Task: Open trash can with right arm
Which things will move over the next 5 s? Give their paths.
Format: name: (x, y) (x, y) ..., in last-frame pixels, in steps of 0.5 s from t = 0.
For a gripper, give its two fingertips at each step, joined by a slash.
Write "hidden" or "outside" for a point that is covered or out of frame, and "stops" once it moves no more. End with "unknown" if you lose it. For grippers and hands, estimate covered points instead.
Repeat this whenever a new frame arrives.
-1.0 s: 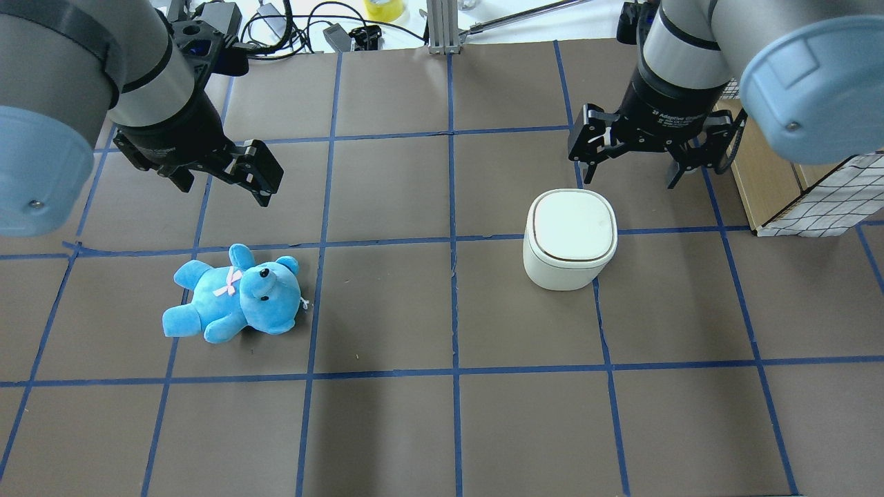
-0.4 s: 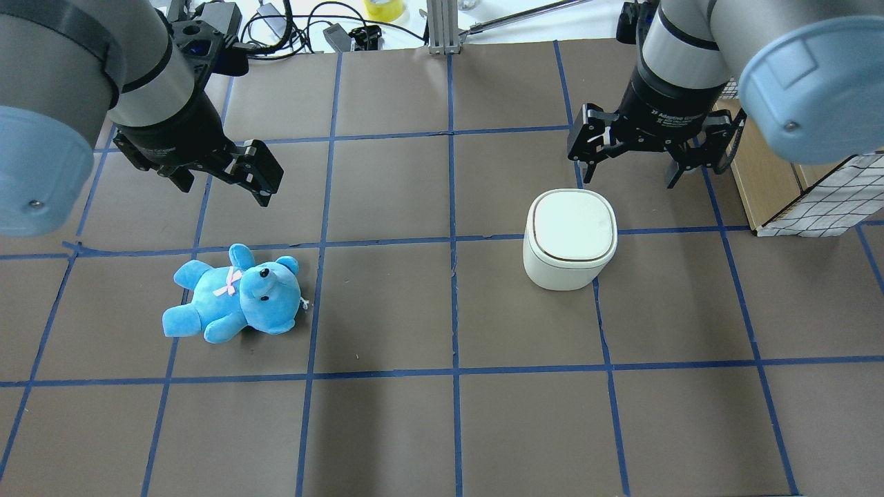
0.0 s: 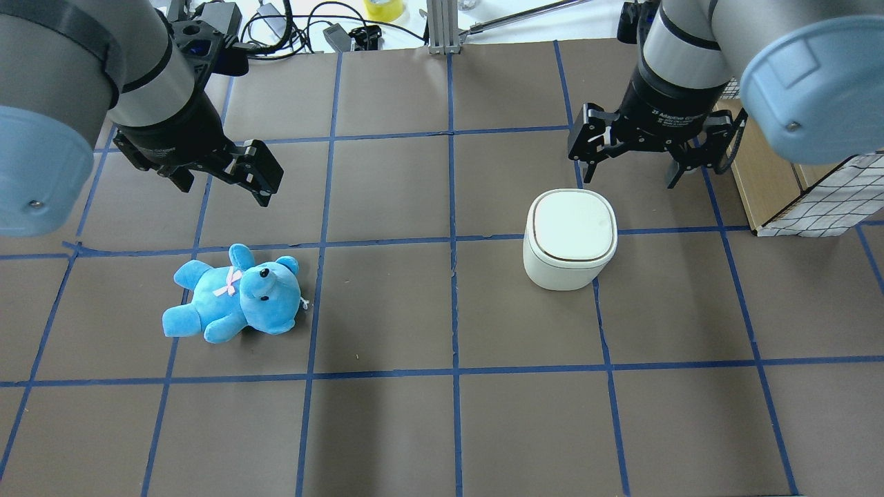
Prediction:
robot's right gripper: (590, 178)/(666, 184) (591, 178)/(667, 183) (591, 179)/(667, 184) (591, 180)/(668, 186) (591, 178)/(667, 183) (591, 178)/(667, 183) (594, 177)/(666, 183) (622, 183)/(632, 184) (639, 181)/(640, 182) (631, 192)/(631, 192) (614, 213)/(614, 213)

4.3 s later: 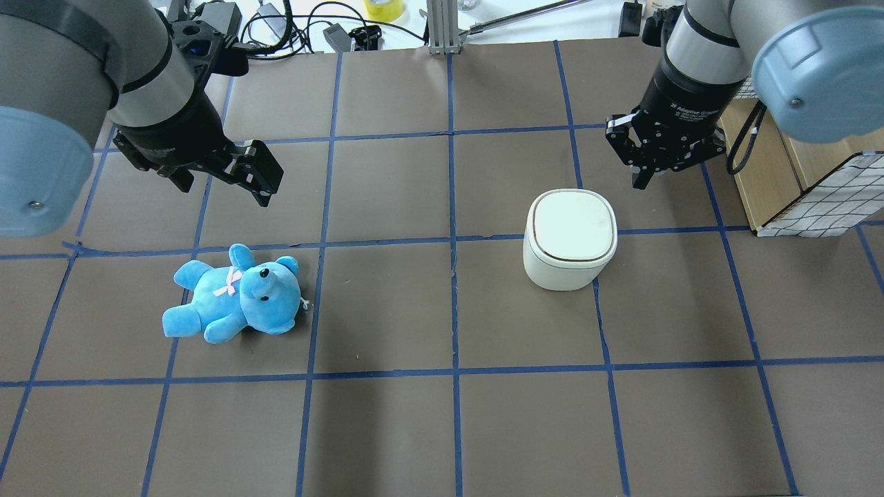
white trash can lid: (572, 225) (572, 225) (572, 225) (572, 225) (572, 225) (572, 225) (572, 224) (572, 219) (569, 215) (563, 212) (559, 210)
robot's right gripper: (637, 185)/(637, 185) (620, 206)/(621, 206) (609, 219)/(610, 219) (607, 224)/(607, 224) (606, 226)/(606, 226) (605, 227)/(605, 227) (608, 215)/(608, 215) (622, 186)/(623, 186) (615, 170)/(670, 173) (624, 179)/(700, 182) (624, 182)/(702, 185)

